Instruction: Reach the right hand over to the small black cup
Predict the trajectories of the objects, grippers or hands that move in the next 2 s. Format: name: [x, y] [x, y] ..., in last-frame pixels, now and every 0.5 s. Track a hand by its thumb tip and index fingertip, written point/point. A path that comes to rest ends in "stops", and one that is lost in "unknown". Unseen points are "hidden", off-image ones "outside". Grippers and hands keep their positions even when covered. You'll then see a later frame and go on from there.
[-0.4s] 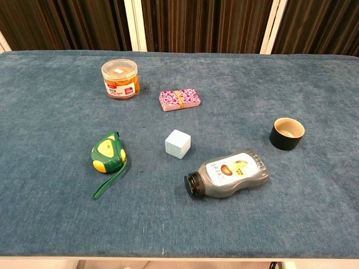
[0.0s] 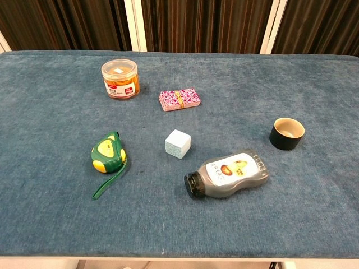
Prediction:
right robot hand: outside outside [315, 138]/[284, 90] [299, 146]/[268, 102] [286, 148]/[266, 120]

